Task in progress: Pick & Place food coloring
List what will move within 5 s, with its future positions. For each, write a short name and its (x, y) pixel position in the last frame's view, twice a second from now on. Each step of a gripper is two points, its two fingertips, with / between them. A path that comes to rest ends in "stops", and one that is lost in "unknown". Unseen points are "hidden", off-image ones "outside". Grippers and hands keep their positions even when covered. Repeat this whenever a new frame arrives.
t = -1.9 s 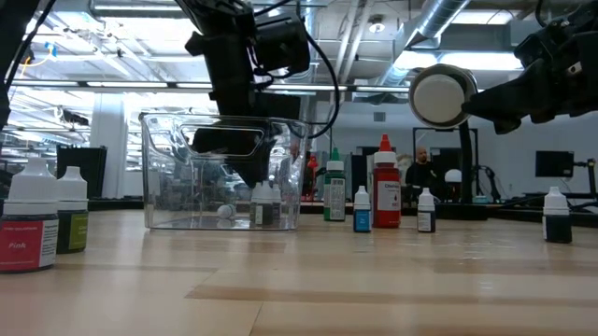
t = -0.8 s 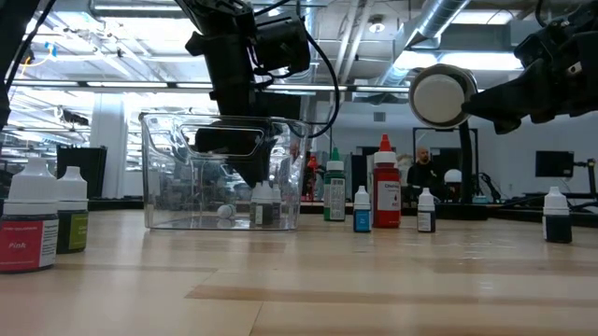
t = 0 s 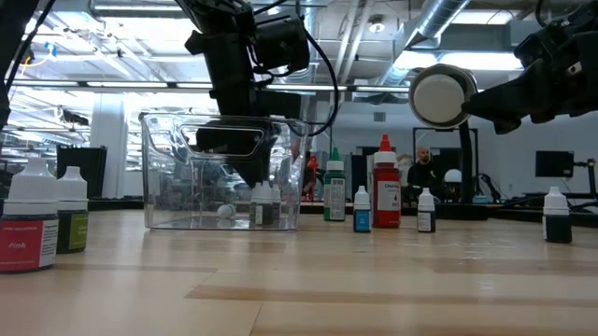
robot's left gripper: (265, 189)/(260, 193) (281, 145)/(277, 147) (268, 64)/(267, 62) (240, 14)/(237, 7) (136, 34)/(117, 19) outside outside outside outside outside outside

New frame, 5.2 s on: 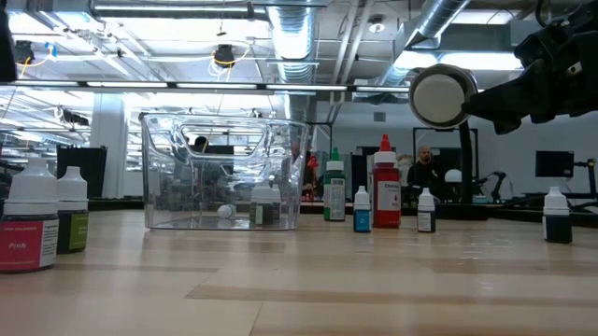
robot's left gripper: outside outside outside outside (189, 61)/(189, 56) (202, 84)/(205, 81) (257, 128)/(260, 126) (266, 179)/(268, 179) (265, 187)/(266, 188) (269, 186)/(266, 187) (278, 184)/(273, 186)

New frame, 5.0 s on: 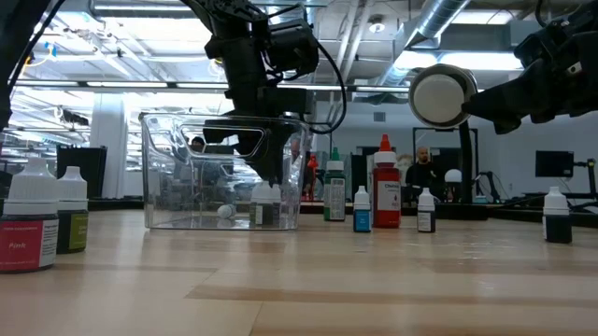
robot's left gripper: (278, 184)/(273, 186) (271, 185)/(266, 187) (269, 186)/(264, 188) (270, 185)/(263, 188) (271, 185)/(263, 188) (270, 156)/(263, 159) (257, 92)/(250, 89) (107, 23)/(74, 11) outside outside outside

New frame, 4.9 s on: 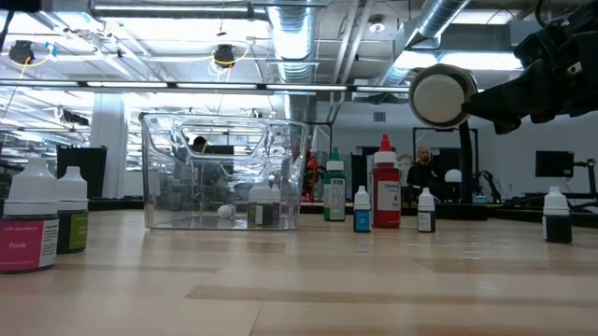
small dark bottle with white cap: hidden hidden hidden hidden hidden hidden (5, 35) (129, 21) (207, 53) (261, 114) (275, 146)
robot's left gripper: outside outside outside outside outside outside (28, 15)/(9, 9) (158, 5)/(154, 1) (229, 36)/(228, 33) (285, 112)/(286, 111) (300, 140)/(301, 140)

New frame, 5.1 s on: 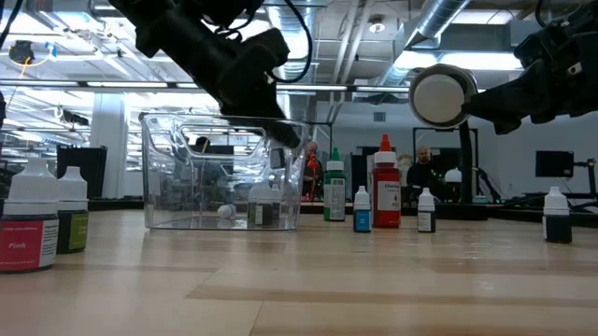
clear plastic bin: (224, 172) (224, 172) (221, 172) (214, 171) stops
small dark bottle with white cap: (277, 150) (269, 158) (273, 164) (273, 165) (272, 165) (272, 169) (273, 186) (275, 204) (276, 217) stops
robot's left gripper: (297, 144)/(298, 143) (290, 153)/(290, 153) (295, 158)/(294, 159) (295, 159)/(293, 160) (295, 159)/(293, 160) (295, 159)/(293, 160) (295, 159)/(292, 159) (295, 158)/(292, 159) (296, 159)/(292, 160) (293, 152)/(289, 154) (268, 118)/(259, 119)

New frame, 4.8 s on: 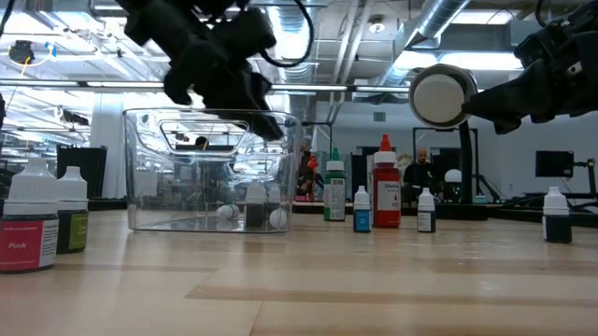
robot's left gripper: (282, 137)/(275, 138) (221, 89)/(202, 90) (77, 83)/(35, 75) outside outside outside outside outside outside outside outside

